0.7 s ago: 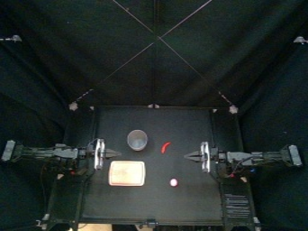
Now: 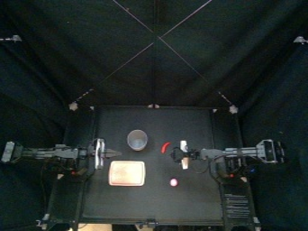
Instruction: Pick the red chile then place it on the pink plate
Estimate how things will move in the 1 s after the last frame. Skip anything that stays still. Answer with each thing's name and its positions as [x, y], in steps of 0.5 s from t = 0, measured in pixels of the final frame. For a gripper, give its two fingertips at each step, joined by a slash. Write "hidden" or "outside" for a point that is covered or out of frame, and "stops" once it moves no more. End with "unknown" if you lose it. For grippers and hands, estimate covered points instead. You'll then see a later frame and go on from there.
right gripper: [174, 153]/[174, 157] [165, 147]/[167, 158] [165, 144]/[167, 154]

